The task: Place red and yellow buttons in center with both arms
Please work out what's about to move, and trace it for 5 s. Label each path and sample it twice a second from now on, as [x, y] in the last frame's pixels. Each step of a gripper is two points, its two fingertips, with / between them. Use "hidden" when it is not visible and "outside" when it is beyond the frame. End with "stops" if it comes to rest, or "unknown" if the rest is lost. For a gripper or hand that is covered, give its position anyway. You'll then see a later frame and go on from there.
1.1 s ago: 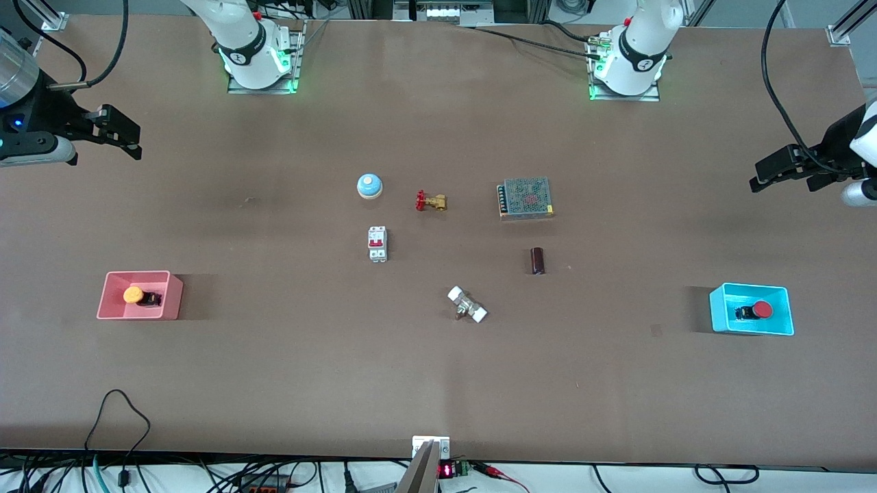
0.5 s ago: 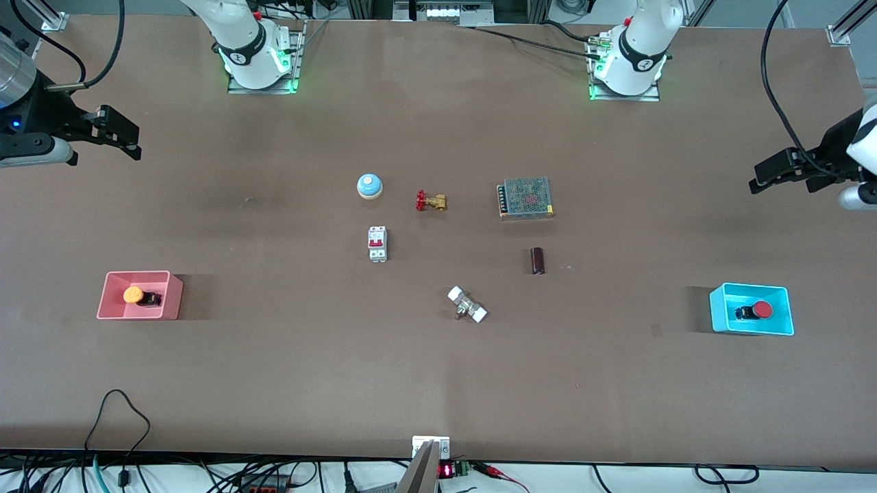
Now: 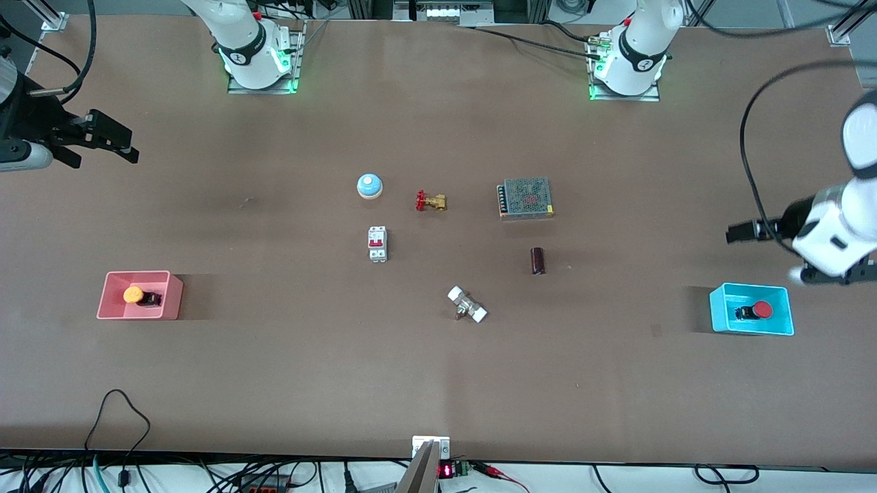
red push button: [754, 311] [754, 311] [754, 311] [754, 311] [754, 311] [754, 311] [754, 311] [754, 311] [755, 311] [788, 299] [708, 259]
robot's left gripper: [729, 237]/[776, 234] [763, 298]/[804, 291] [758, 310]/[798, 308] [743, 308]/[781, 308] [732, 308]/[768, 309] [733, 312]/[765, 313] [735, 312]/[761, 313] [739, 313]/[756, 313] [741, 311]/[758, 312] [773, 298]/[792, 300] [695, 257]/[713, 259]
robot's right gripper: [81, 163]/[134, 158] [83, 169]/[136, 164] [117, 238]/[163, 229] [105, 294]/[146, 282] [112, 314]/[153, 302] [106, 310]/[147, 299] [113, 307]/[152, 297] [117, 307]/[156, 296] [121, 306]/[159, 295] [130, 304]/[156, 297] [134, 304]/[151, 299]

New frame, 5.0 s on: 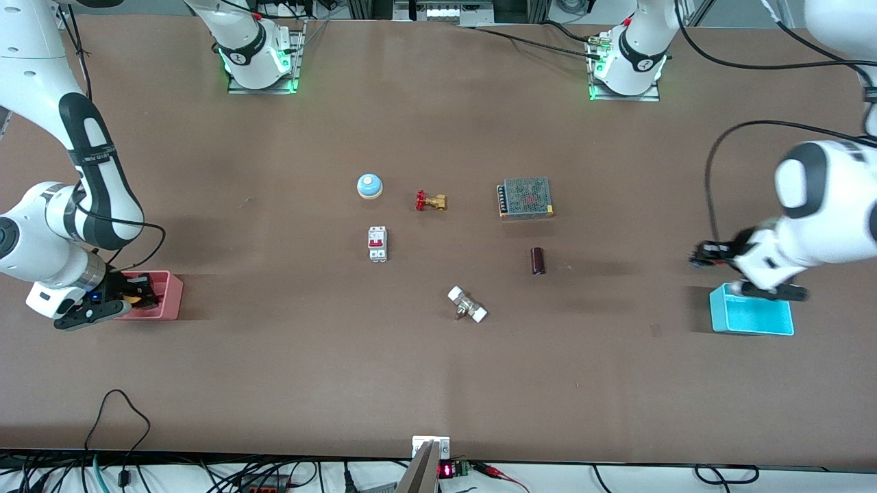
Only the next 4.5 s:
yellow push button: [141, 296] [173, 272] [205, 249] [254, 249] [290, 242] [300, 244] stops
red push button: [708, 259] [676, 252] [644, 245] [636, 245] stops
robot's left gripper: [695, 257]/[713, 259] [646, 249]/[663, 251] [631, 245]/[647, 246] [626, 247]/[642, 246] [651, 273]/[688, 270] [714, 280]/[757, 276] [746, 260]/[796, 259] [737, 247]/[789, 246] [730, 244]/[782, 243] [755, 215]/[810, 214]
robot's right gripper: [134, 304]/[151, 299] [110, 286]/[128, 280] [187, 248]/[206, 245] [249, 255]/[266, 252] [281, 248]/[298, 247] [292, 252]/[308, 252] [297, 252]/[314, 252] [290, 254]/[320, 254] [232, 251]/[276, 251] [96, 195]/[149, 195]

